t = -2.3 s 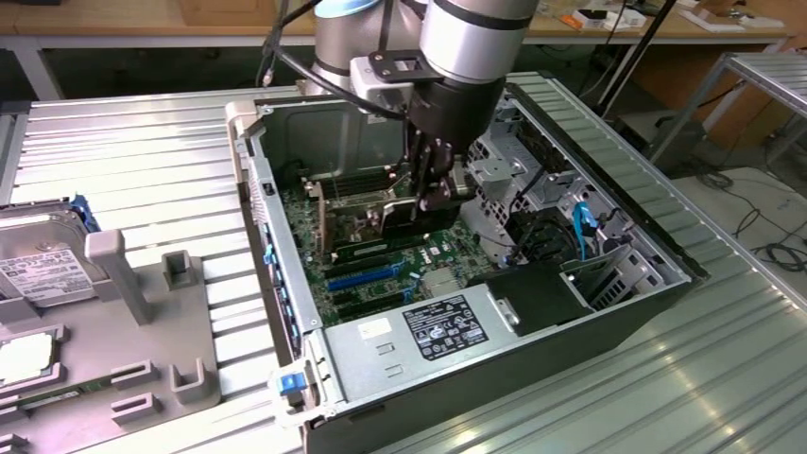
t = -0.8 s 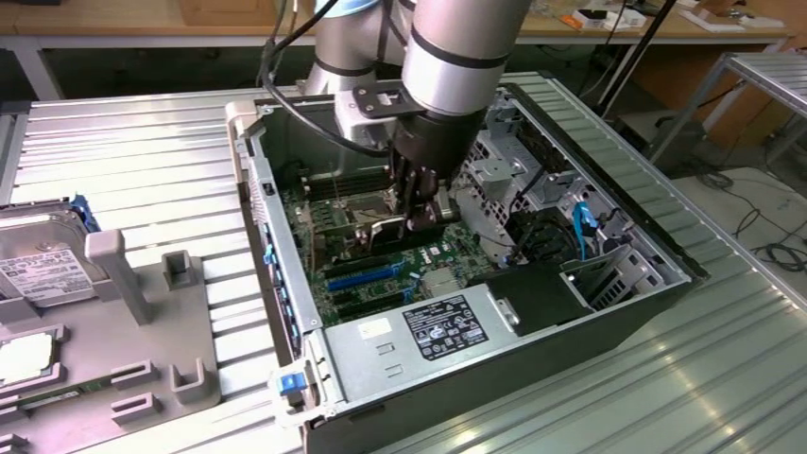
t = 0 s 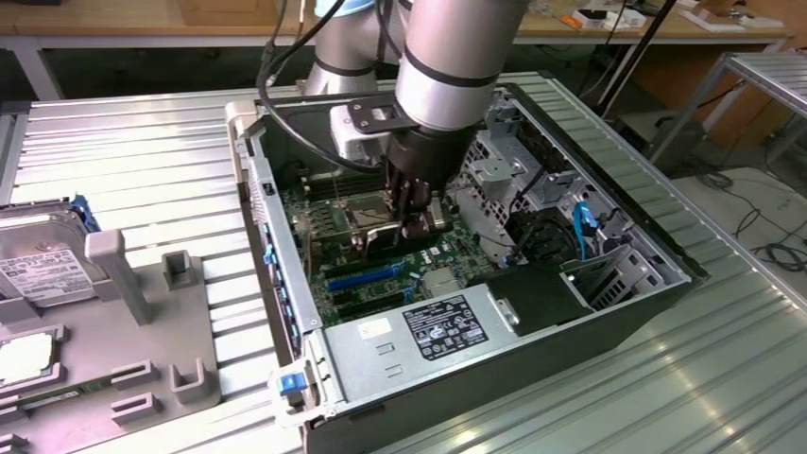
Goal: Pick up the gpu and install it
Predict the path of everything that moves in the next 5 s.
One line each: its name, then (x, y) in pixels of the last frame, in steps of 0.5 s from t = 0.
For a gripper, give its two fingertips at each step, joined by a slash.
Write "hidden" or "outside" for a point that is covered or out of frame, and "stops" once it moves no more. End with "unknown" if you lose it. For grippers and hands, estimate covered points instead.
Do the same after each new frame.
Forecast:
gripper: (397, 227)/(402, 239) (393, 232)/(398, 244) (389, 231)/(393, 243) (387, 230)/(392, 242) (386, 232)/(391, 244) (386, 234)/(390, 245) stops

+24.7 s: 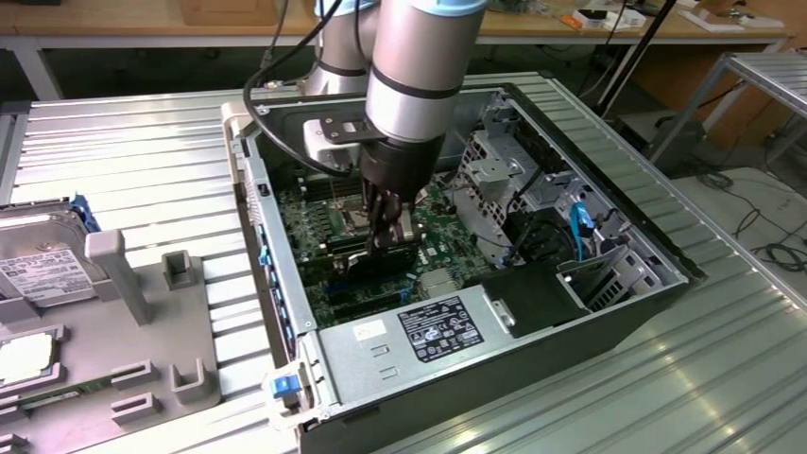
gripper: (376, 250)/(376, 251) (376, 251)/(376, 251) (375, 249)/(375, 249) (374, 250)/(374, 250) (370, 250)/(370, 251) (363, 251)/(363, 251) (361, 249)/(361, 249) (359, 248)/(359, 249) (356, 248)/(356, 249) (355, 246)/(355, 246) (350, 237)/(350, 238)

